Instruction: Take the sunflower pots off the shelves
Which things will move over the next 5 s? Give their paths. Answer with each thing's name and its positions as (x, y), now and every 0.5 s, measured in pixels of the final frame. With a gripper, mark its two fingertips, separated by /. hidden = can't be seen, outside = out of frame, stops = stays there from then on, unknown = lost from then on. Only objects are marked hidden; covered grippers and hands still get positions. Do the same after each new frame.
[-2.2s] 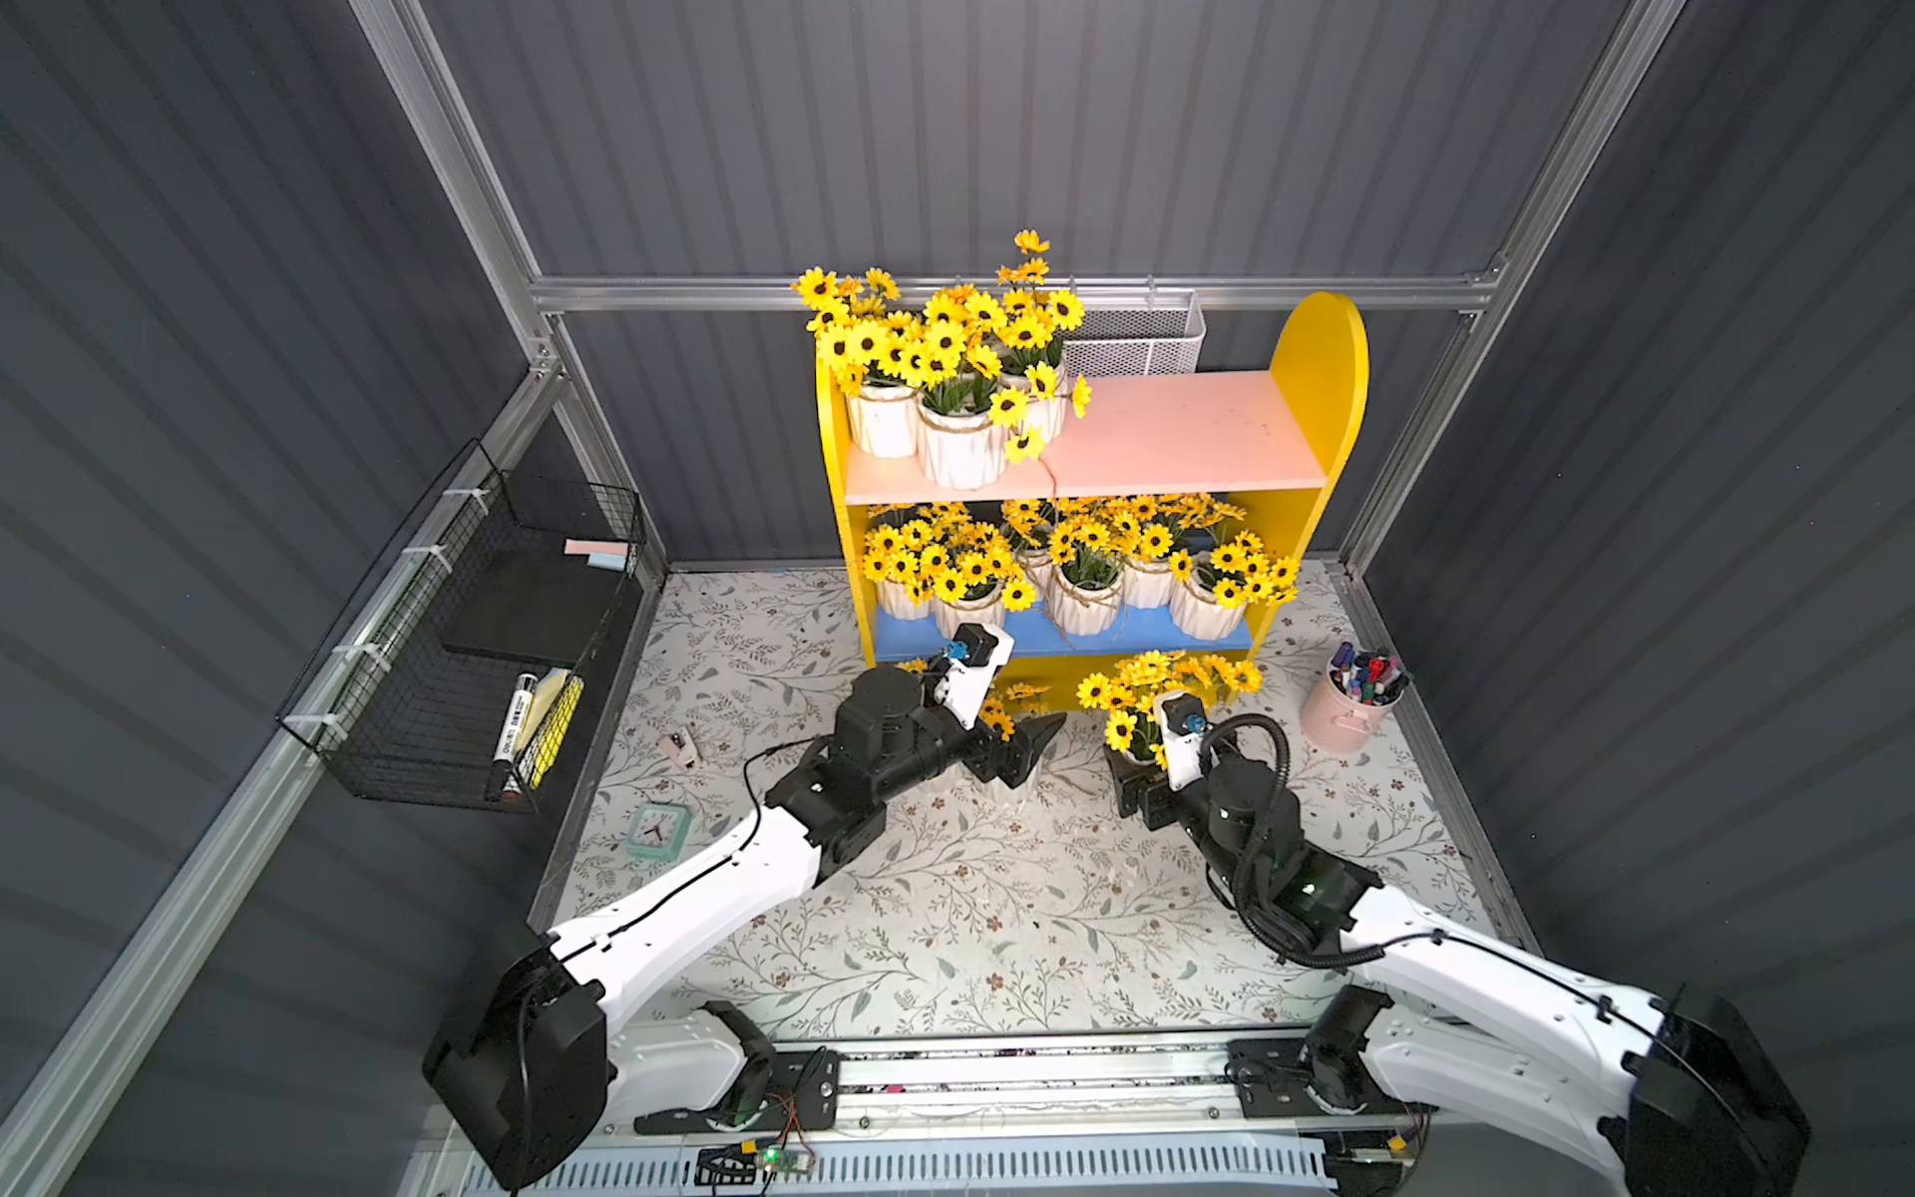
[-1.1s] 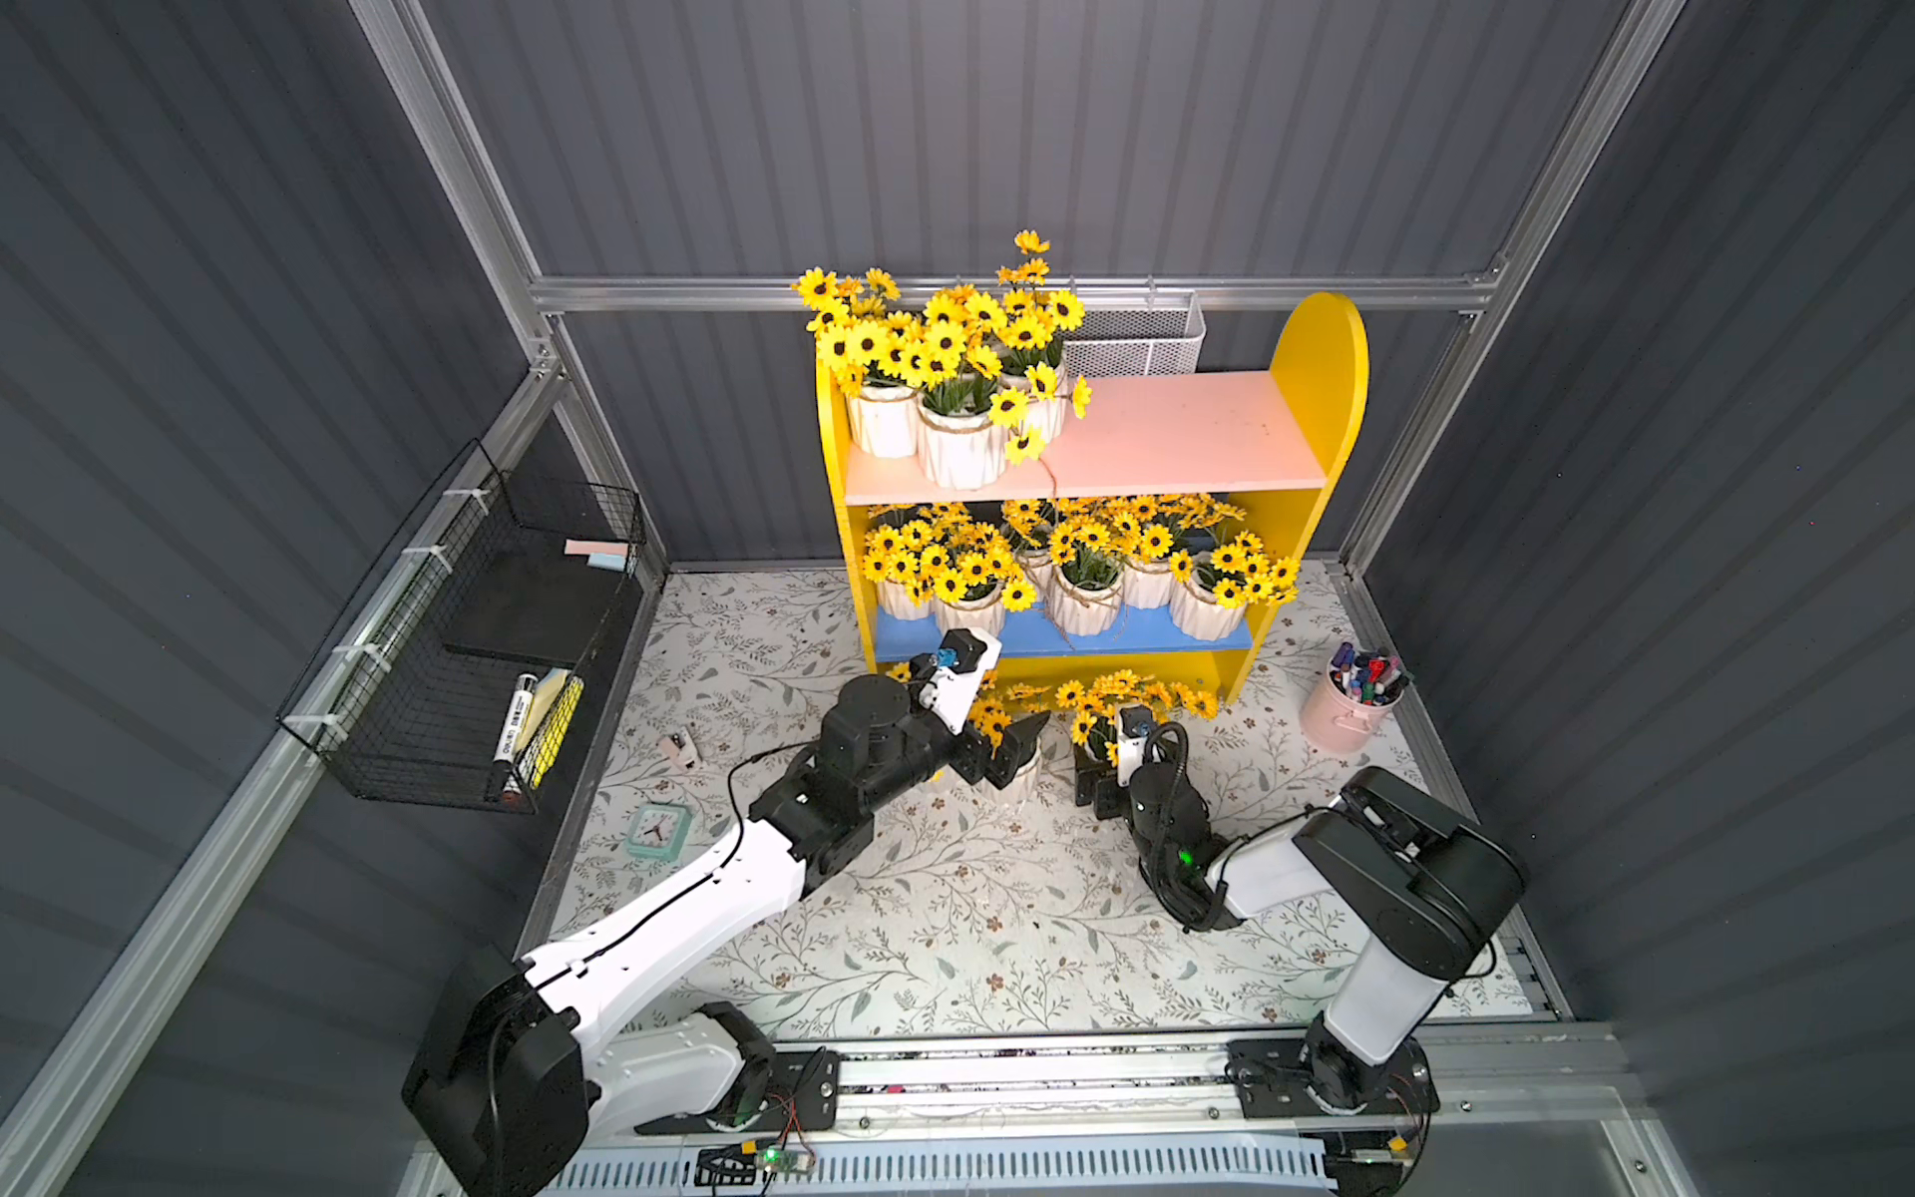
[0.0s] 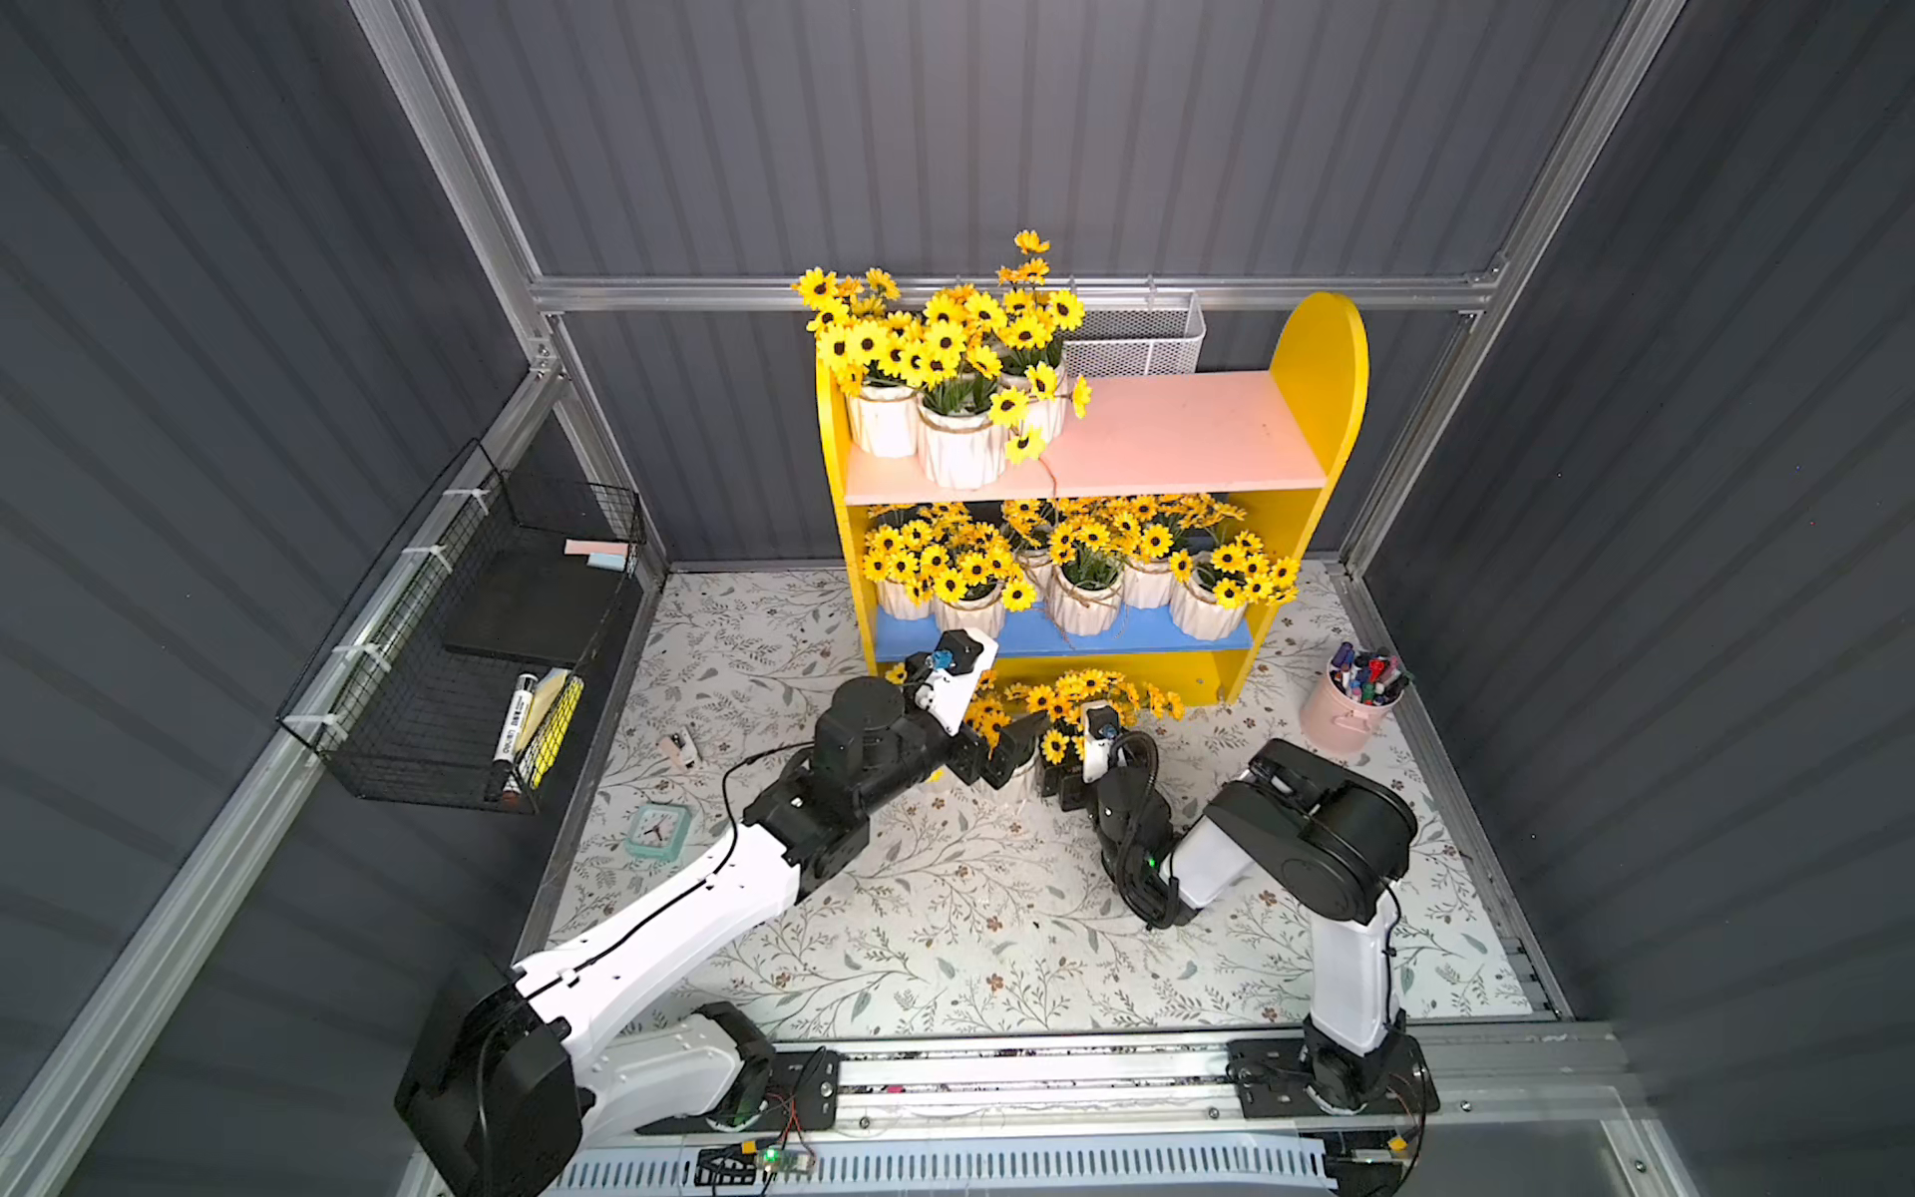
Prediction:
robot's left gripper: (980, 660)/(1046, 715) (980, 661)/(1045, 716) (980, 661)/(1045, 716) (983, 663)/(1047, 721) (976, 659)/(1041, 717) (961, 590)/(1038, 641) (956, 354)/(1064, 393) (918, 456)/(1014, 490) (908, 411)/(1001, 438) stops
robot's right gripper: (1043, 734)/(1105, 720) (1038, 743)/(1103, 724) (1046, 751)/(1111, 729) (1055, 787)/(1114, 764) (1065, 782)/(1097, 770) (1065, 784)/(1119, 762) (1088, 786)/(1152, 761) stops

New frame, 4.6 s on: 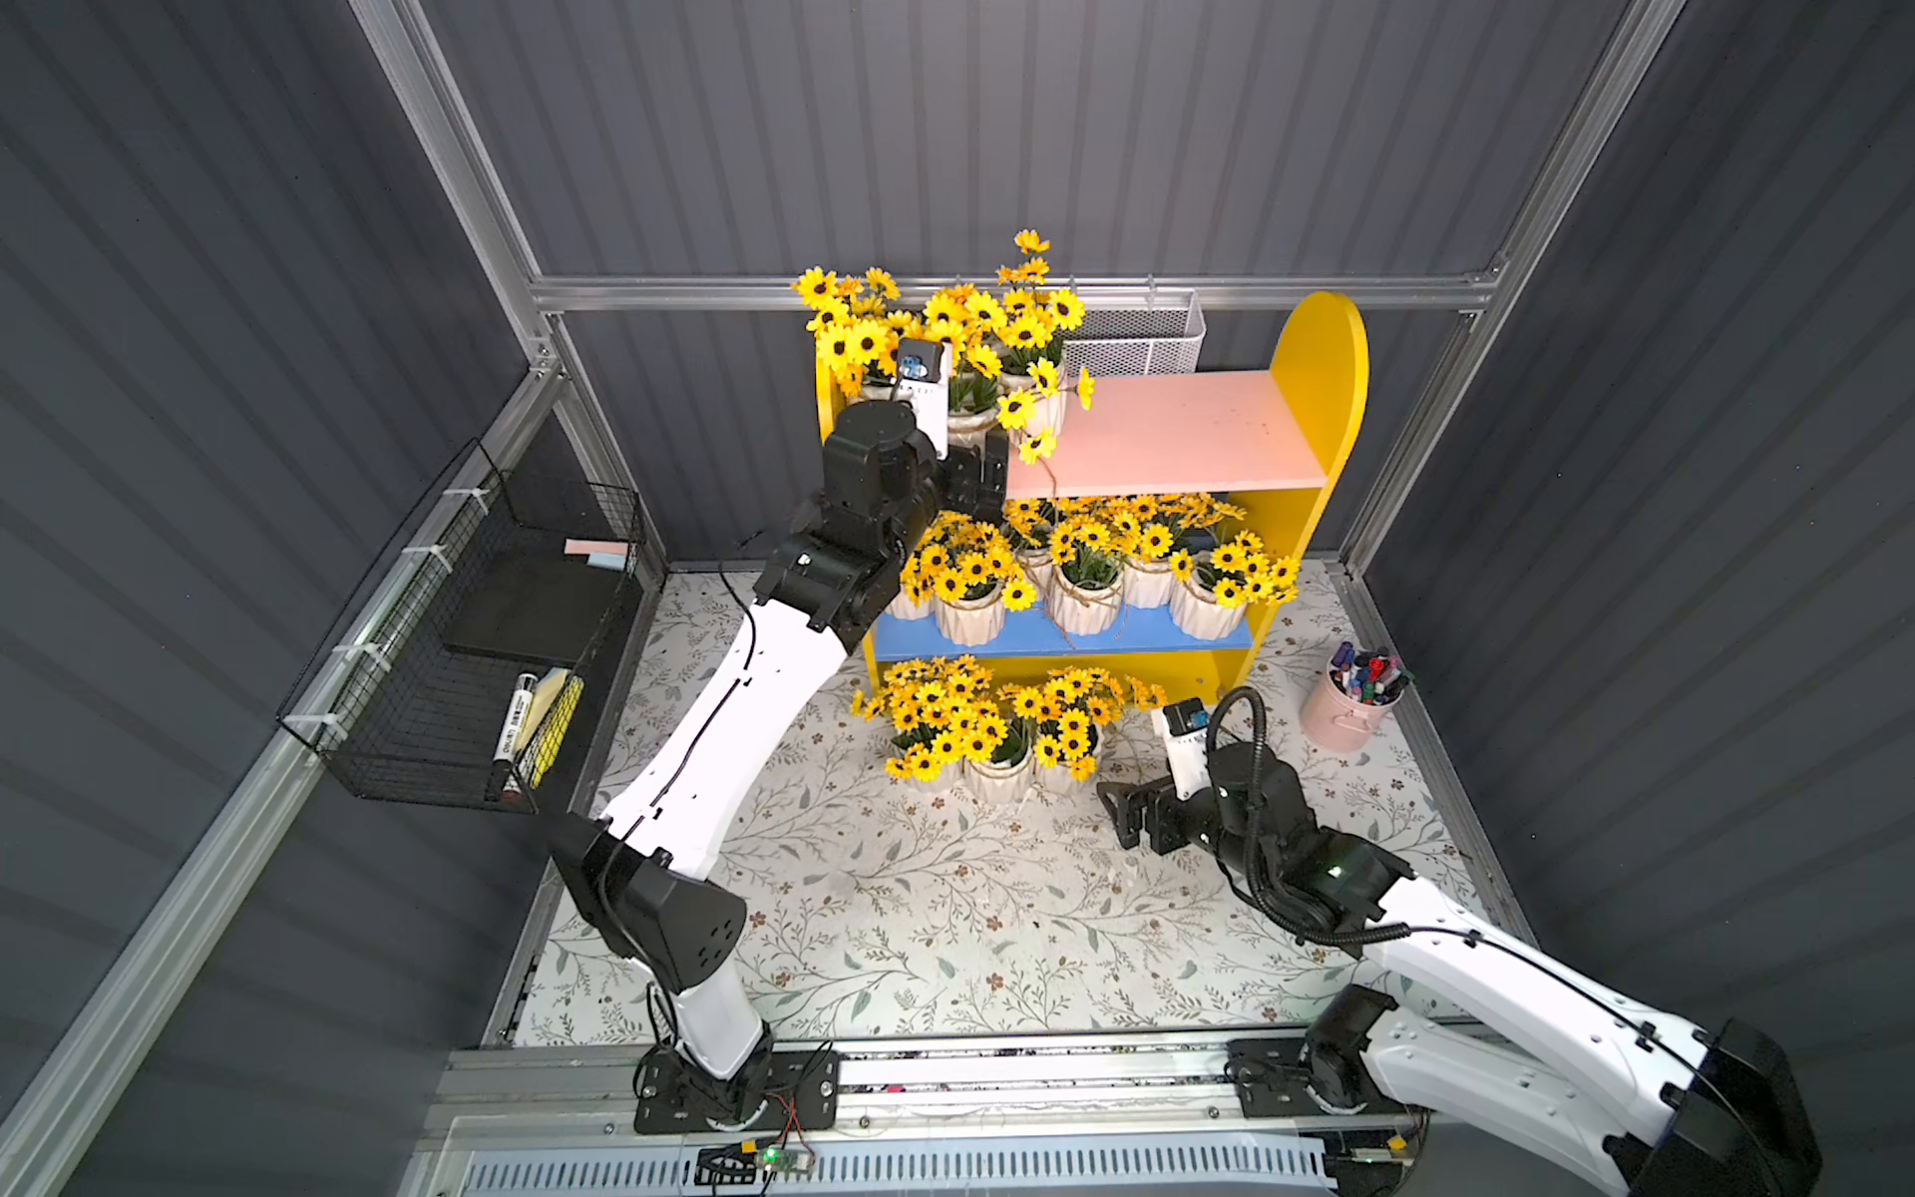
white sunflower pot: (972, 392) (972, 392) (972, 392) (974, 392) (976, 395) (976, 401) (976, 410) (983, 438) (1003, 492) (1022, 546) (1052, 716)
robot's left gripper: (913, 412)/(1005, 428) (918, 416)/(1009, 428) (918, 408)/(1009, 419) (921, 412)/(1009, 424) (922, 411)/(1007, 423) (923, 413)/(1009, 430) (927, 413)/(1013, 438) (922, 416)/(1009, 445) (926, 435)/(1014, 471) (988, 522)/(1067, 575) (1061, 716)/(1123, 781)
robot's right gripper: (1098, 782)/(1163, 757) (1099, 782)/(1164, 757) (1100, 782)/(1164, 756) (1101, 782)/(1166, 757) (1101, 786)/(1166, 759) (1100, 788)/(1164, 762) (1101, 787)/(1162, 762) (1101, 785)/(1162, 759) (1102, 779)/(1164, 755) (1153, 729)/(1220, 720) (1225, 700)/(1290, 715)

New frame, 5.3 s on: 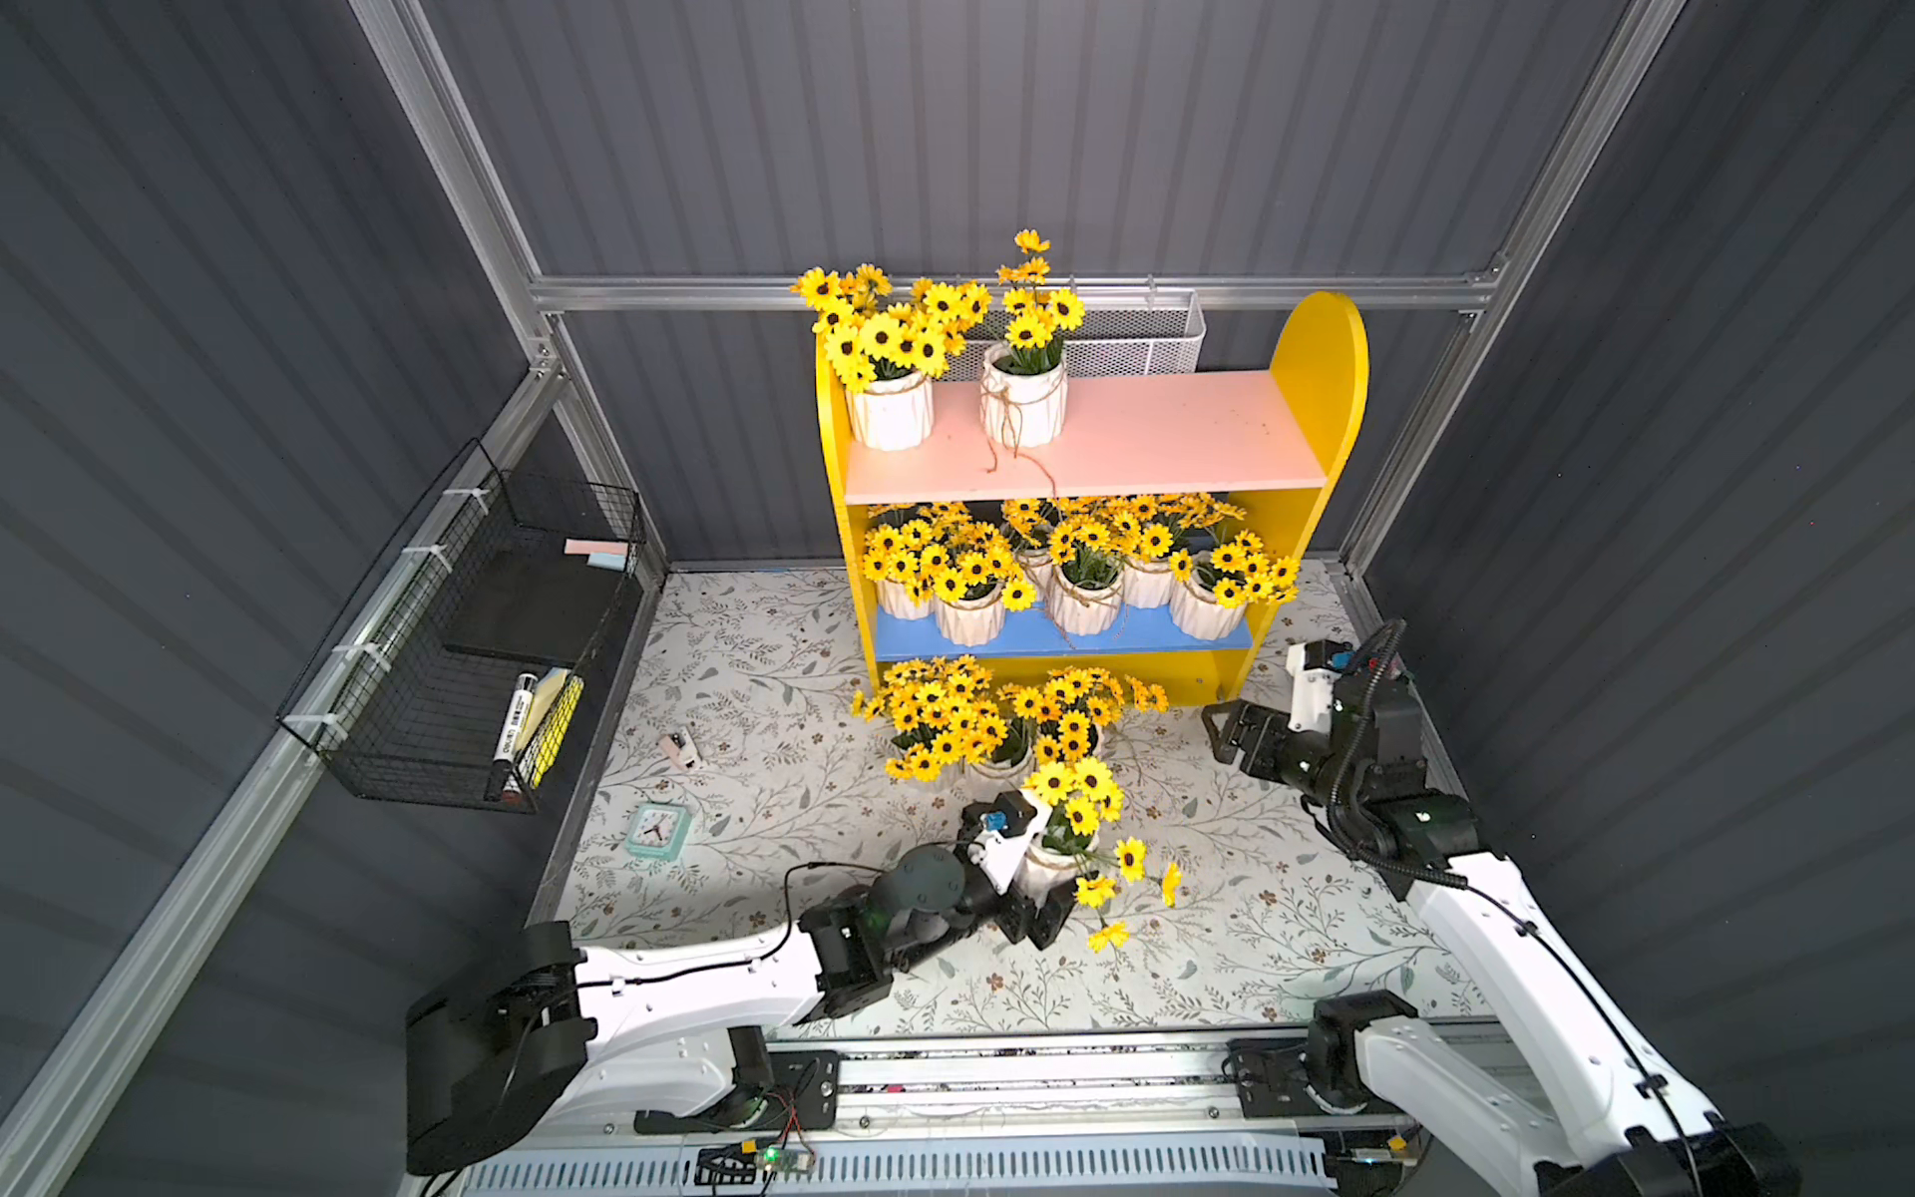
white sunflower pot: (1071, 835) (1071, 835) (1071, 836) (1067, 834) (1062, 829) (1062, 828) (1059, 826) (1062, 799) stops
robot's left gripper: (1036, 809)/(1095, 872) (1039, 815)/(1098, 872) (1040, 830)/(1097, 882) (1030, 811)/(1090, 854) (1023, 796)/(1087, 836) (1023, 795)/(1087, 840) (1002, 829)/(1063, 878) (1016, 828)/(1053, 855) (984, 797)/(1044, 833) (894, 637)/(988, 665) (747, 584)/(833, 579)
robot's right gripper: (1206, 708)/(1263, 720) (1194, 718)/(1248, 728) (1194, 715)/(1248, 725) (1193, 716)/(1246, 725) (1193, 715)/(1247, 724) (1189, 720)/(1245, 729) (1188, 722)/(1245, 731) (1184, 725)/(1237, 732) (1151, 707)/(1207, 699) (1079, 511)/(1154, 482) (1024, 441)/(1098, 408)

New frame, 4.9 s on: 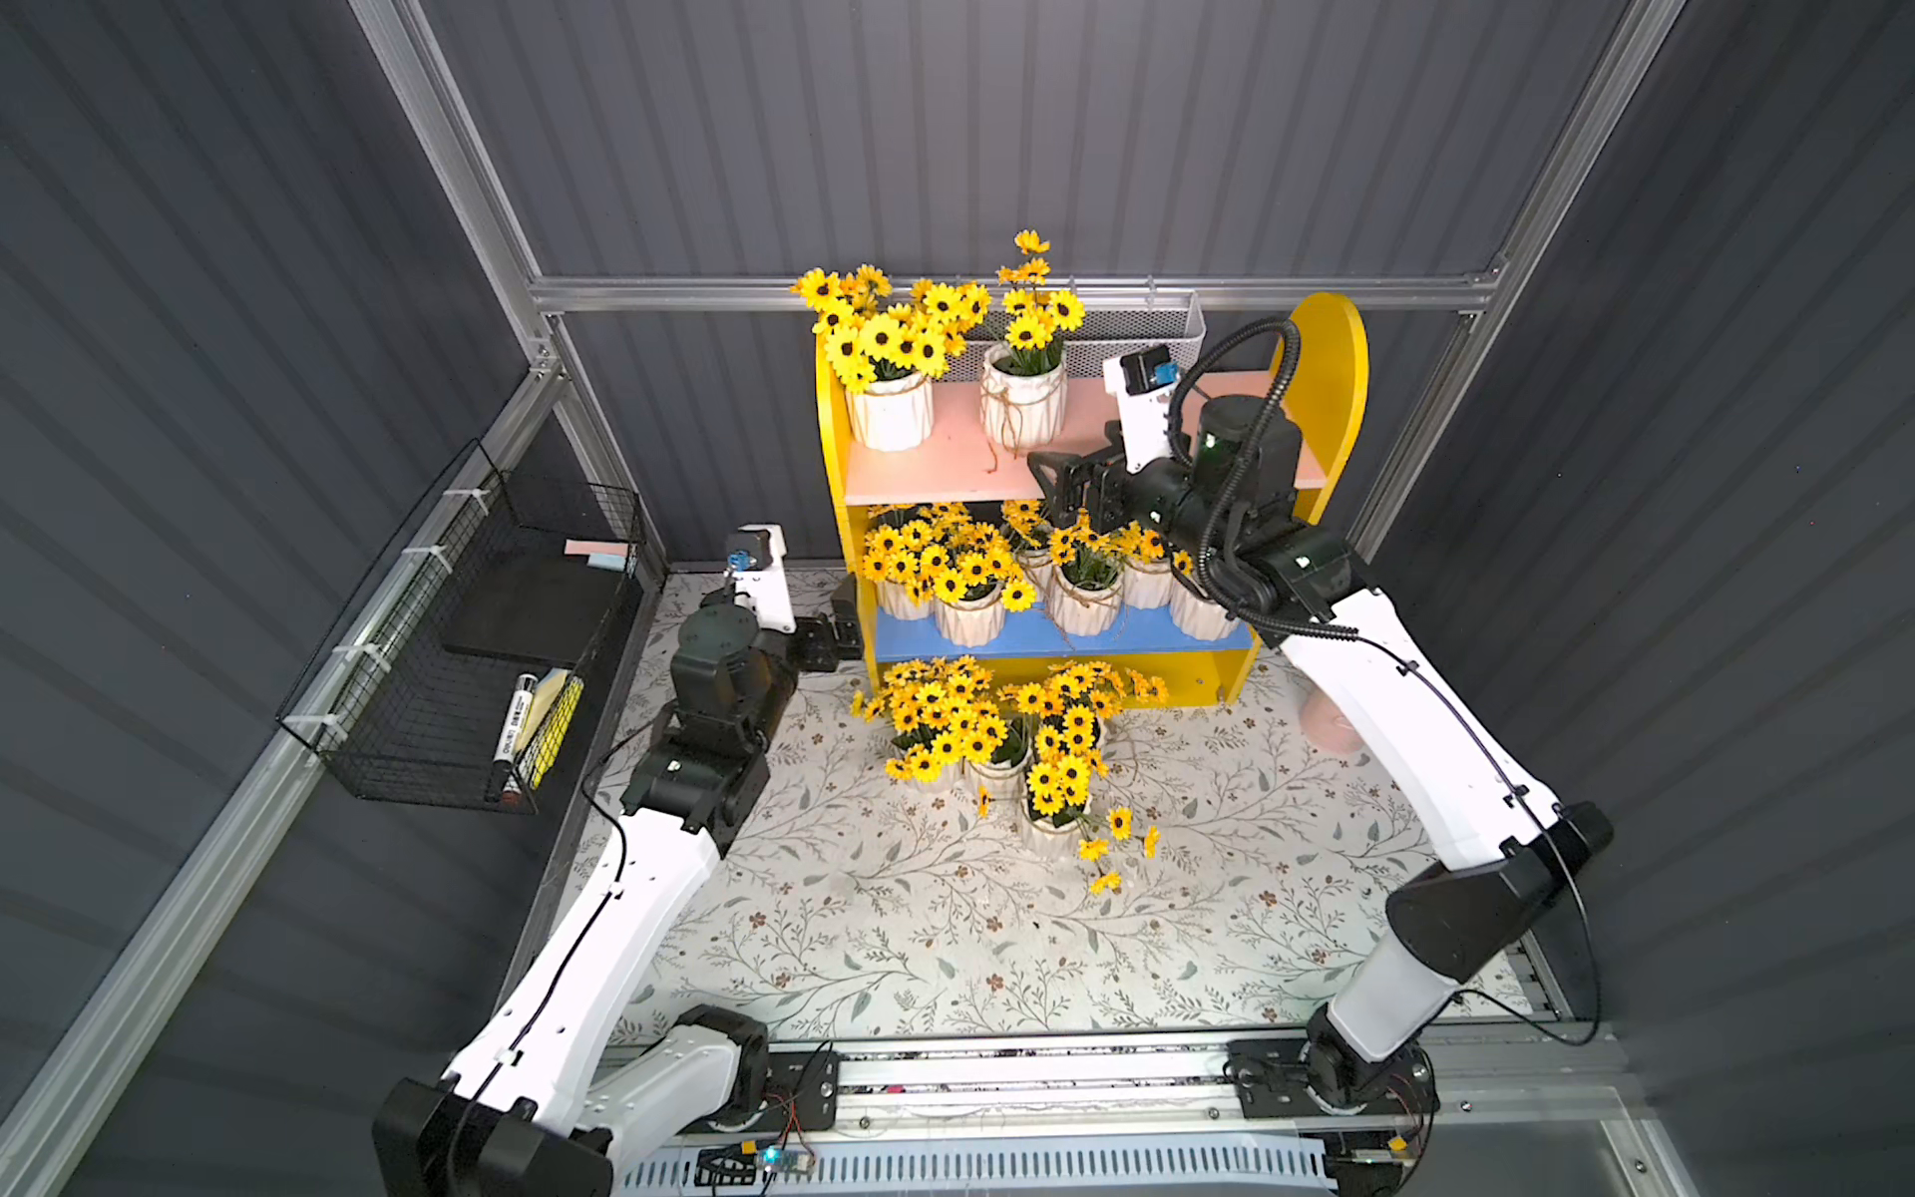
robot's right gripper: (1029, 455)/(1103, 422) (1017, 388)/(1089, 357) (996, 410)/(1060, 379) (985, 401)/(1048, 371) (977, 403)/(1035, 368) (978, 413)/(1034, 372) (981, 390)/(1045, 344) (963, 404)/(1020, 361) (959, 398)/(1013, 357) (969, 411)/(1025, 369) (996, 415)/(1059, 368)

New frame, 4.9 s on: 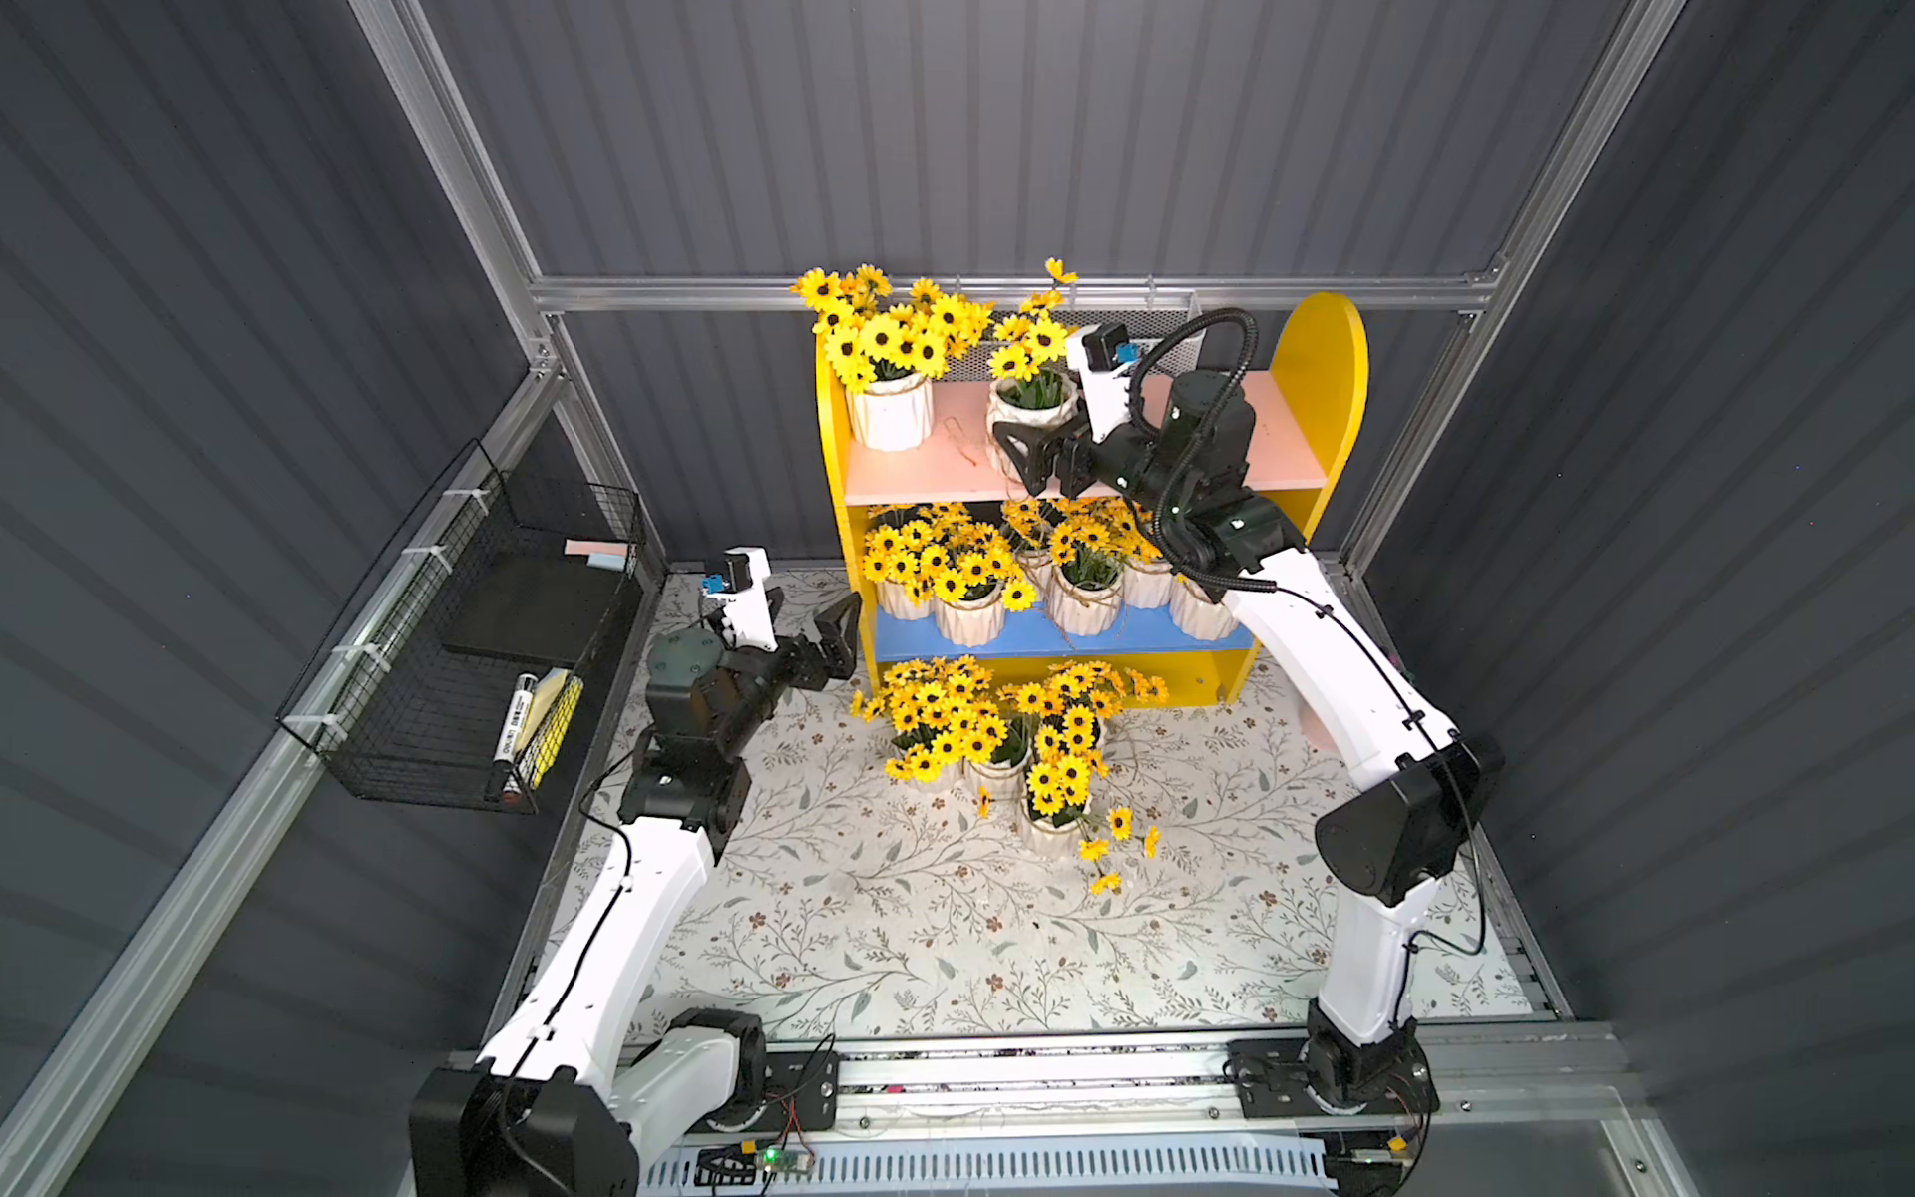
white sunflower pot with twine: (1029, 383) (1032, 383) (1032, 380) (1036, 376) (1056, 372) (1101, 368) (1090, 469) (972, 719) (937, 852) (942, 823) (945, 807)
robot's left gripper: (783, 591)/(857, 597) (783, 591)/(857, 597) (783, 590)/(857, 597) (782, 589)/(857, 596) (789, 585)/(862, 594) (803, 584)/(873, 595) (802, 584)/(872, 595) (752, 626)/(830, 624) (730, 676)/(807, 668) (737, 681)/(812, 670) (746, 679)/(819, 669)
robot's right gripper: (994, 425)/(1056, 379) (986, 392)/(1049, 346) (986, 399)/(1043, 358) (987, 397)/(1045, 357) (1003, 381)/(1067, 343) (1049, 383)/(1122, 339) (1039, 482)/(1109, 427) (938, 757)/(987, 678) (892, 860)/(930, 797) (907, 829)/(950, 781) (908, 815)/(950, 769)

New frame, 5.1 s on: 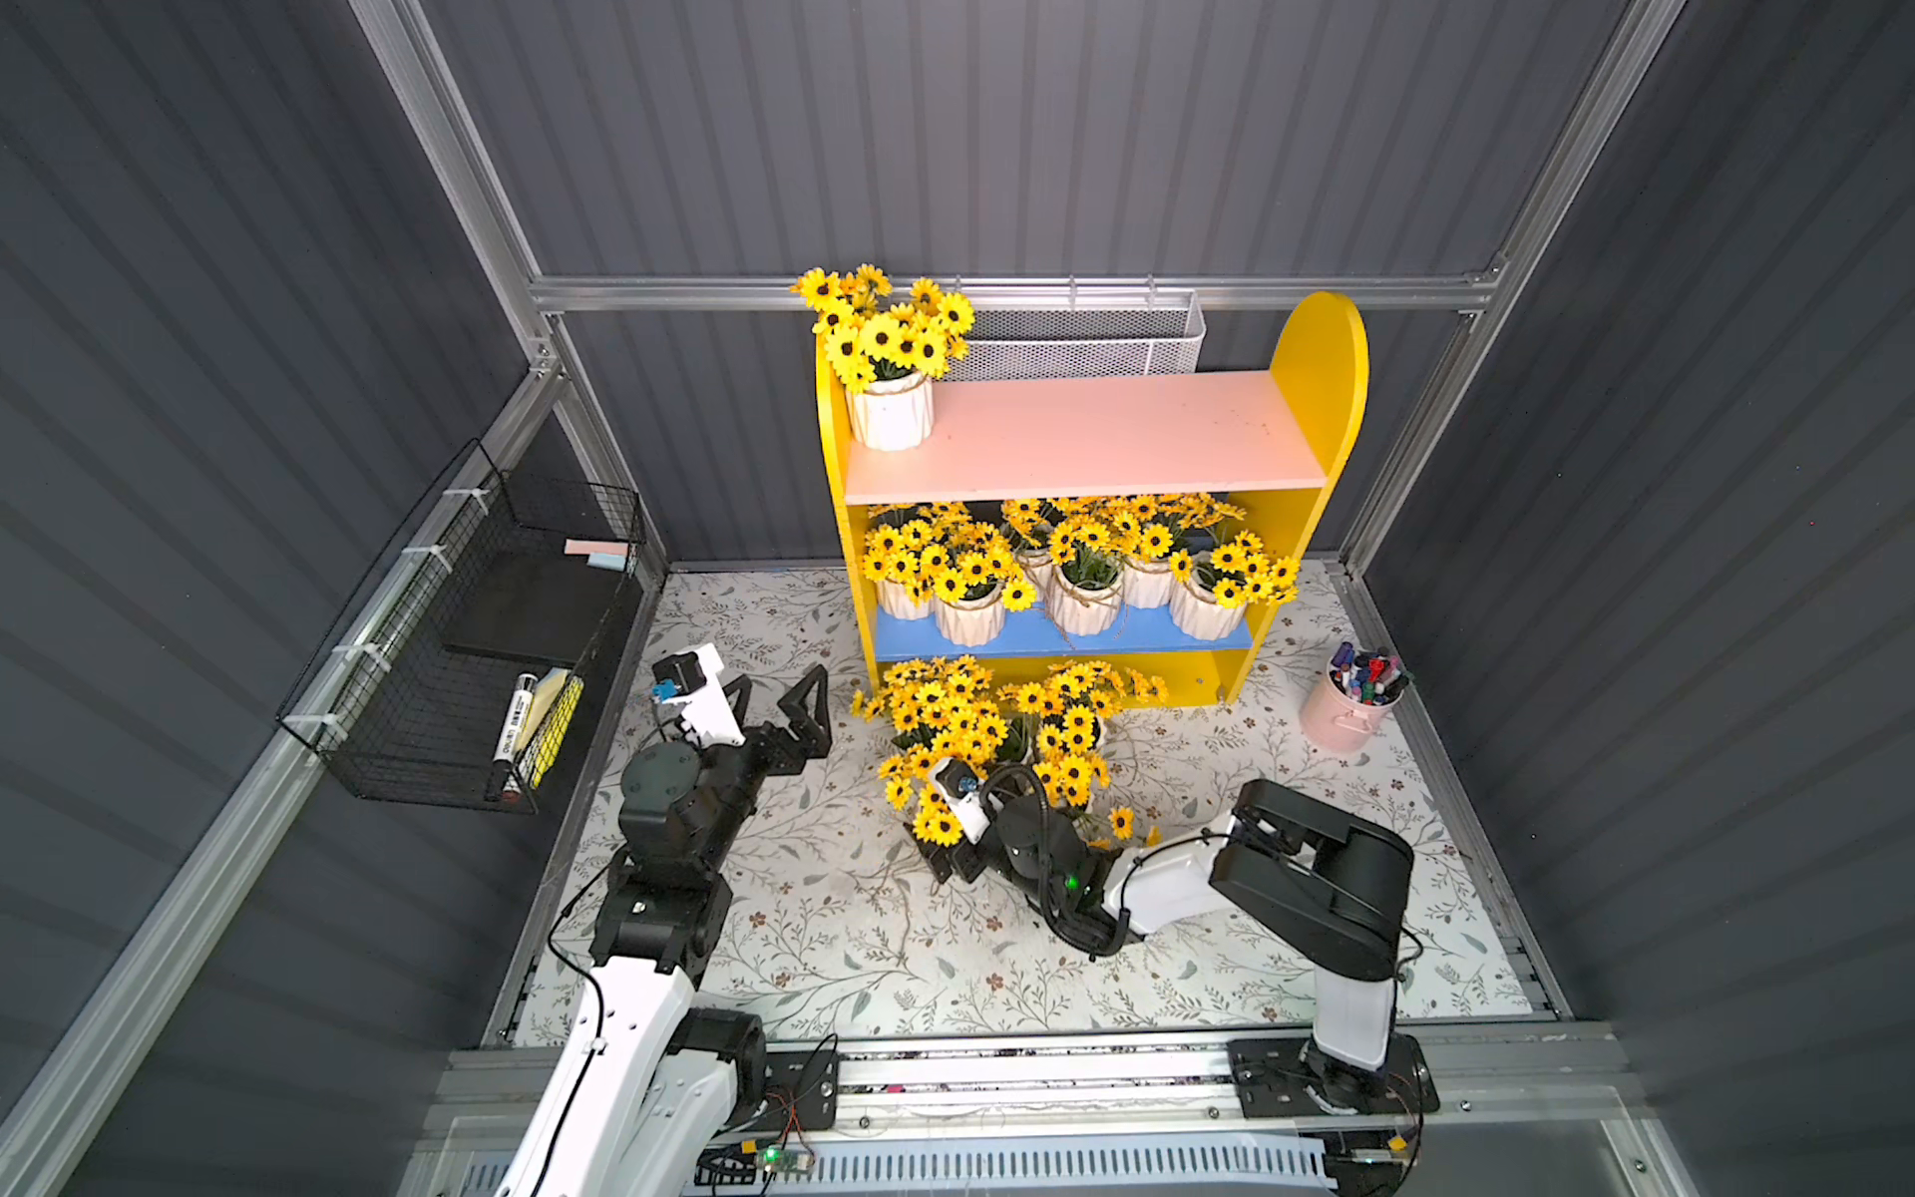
robot's left gripper: (749, 679)/(822, 670) (755, 662)/(829, 658) (828, 520)/(913, 542) (913, 405)/(1016, 406) (873, 434)/(968, 421) (844, 436)/(930, 412) (841, 424)/(927, 396) (865, 414)/(955, 398) (868, 427)/(955, 403) (846, 416)/(929, 389) (845, 381)/(932, 362)
robot's right gripper: (905, 819)/(955, 765) (910, 807)/(963, 748) (959, 801)/(1017, 737) (1024, 742)/(1094, 690) (1039, 725)/(1108, 677) (1049, 717)/(1118, 670) stops

